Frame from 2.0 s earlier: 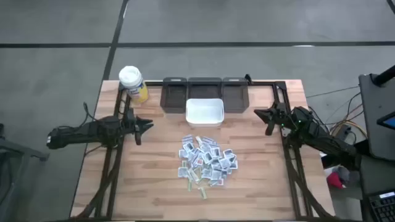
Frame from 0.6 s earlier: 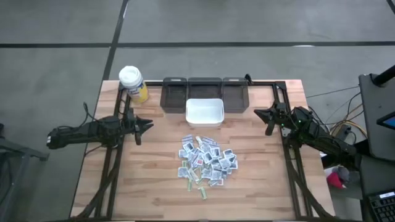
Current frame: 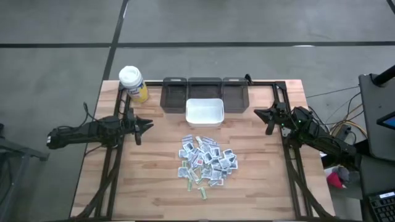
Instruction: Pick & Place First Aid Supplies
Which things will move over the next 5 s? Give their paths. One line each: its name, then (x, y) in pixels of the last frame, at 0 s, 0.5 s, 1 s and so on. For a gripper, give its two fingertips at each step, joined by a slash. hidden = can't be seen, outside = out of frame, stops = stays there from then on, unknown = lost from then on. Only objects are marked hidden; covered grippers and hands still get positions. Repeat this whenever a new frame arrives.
robot's right gripper: (254, 111)/(254, 111) (254, 111)/(254, 111) (254, 118)/(254, 118) (243, 135)/(243, 135) (233, 146)/(233, 145) (232, 149)/(232, 149) (233, 149)/(233, 149) (234, 153)/(234, 152) (236, 154)/(237, 150) (238, 155)/(239, 151) (230, 152)/(232, 147)

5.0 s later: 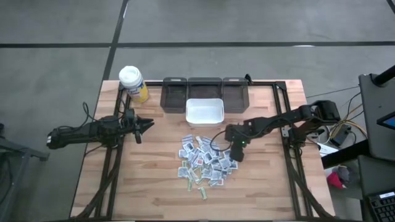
small white wipe packet: (228, 153) (228, 153) (227, 153) (223, 151) (217, 149) (212, 144) (213, 130) (224, 99) (230, 88) (231, 91) (233, 94)
robot's right gripper: (230, 152)/(232, 147) (230, 151)/(231, 147) (231, 147)/(231, 146) (227, 143)/(227, 143) (223, 144)/(223, 144) (213, 142)/(213, 142) (209, 134)/(209, 134) (231, 88)/(231, 88) (239, 80)/(239, 80) (235, 89)/(235, 89) (235, 89)/(235, 89)

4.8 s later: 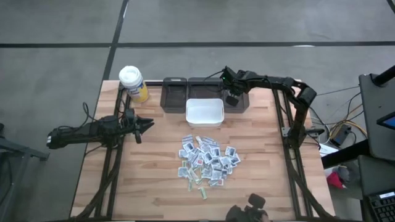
robot's right gripper: (234, 90)/(234, 90) (235, 90)/(236, 88) (236, 91)/(238, 87) (237, 113)/(238, 111) (235, 133)/(236, 131) (234, 142)/(235, 139) (232, 150)/(233, 144) (233, 151)/(233, 145) (233, 147)/(234, 144) (235, 144)/(235, 144) (237, 142)/(237, 142)

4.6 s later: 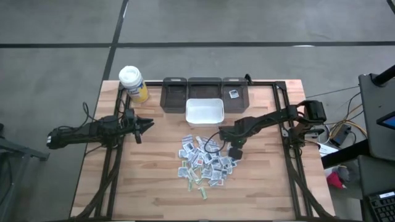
small white wipe packet: (231, 147) (231, 146) (232, 145) (233, 144) (233, 144) (233, 143) (226, 136) (219, 128) (227, 111) (234, 93) (234, 94)
robot's right gripper: (236, 144)/(236, 144) (237, 141)/(237, 141) (236, 141)/(236, 141) (236, 145)/(238, 140) (238, 144)/(239, 140) (236, 144)/(236, 144) (225, 142)/(225, 142) (215, 125)/(215, 125) (229, 86)/(229, 86) (235, 87)/(235, 87) (236, 90)/(236, 90)

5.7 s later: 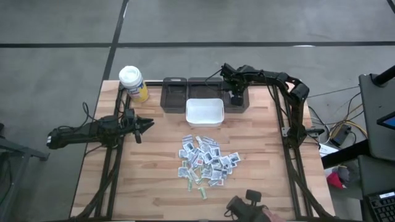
robot's right gripper: (237, 93)/(237, 93) (238, 91)/(239, 88) (233, 98)/(234, 96) (238, 103)/(239, 101) (237, 127)/(237, 124) (237, 142)/(237, 139) (238, 150)/(238, 147) (237, 150)/(237, 148) (236, 151)/(235, 148) (236, 157)/(235, 153) (233, 158)/(231, 153)

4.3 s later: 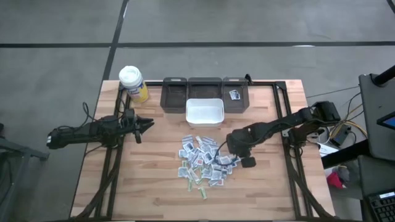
small white wipe packet: (234, 157) (234, 157) (234, 157) (234, 157) (234, 157) (233, 156) (234, 156) (236, 156) (235, 150) hidden (233, 91)
robot's right gripper: (237, 156)/(237, 153) (233, 158)/(231, 154) (237, 156)/(235, 150) (237, 156)/(235, 150) (237, 157)/(235, 150) (236, 157)/(235, 152) (236, 154)/(235, 152) (241, 150)/(241, 150) (237, 133)/(237, 133) (231, 103)/(231, 103) (234, 84)/(234, 84)

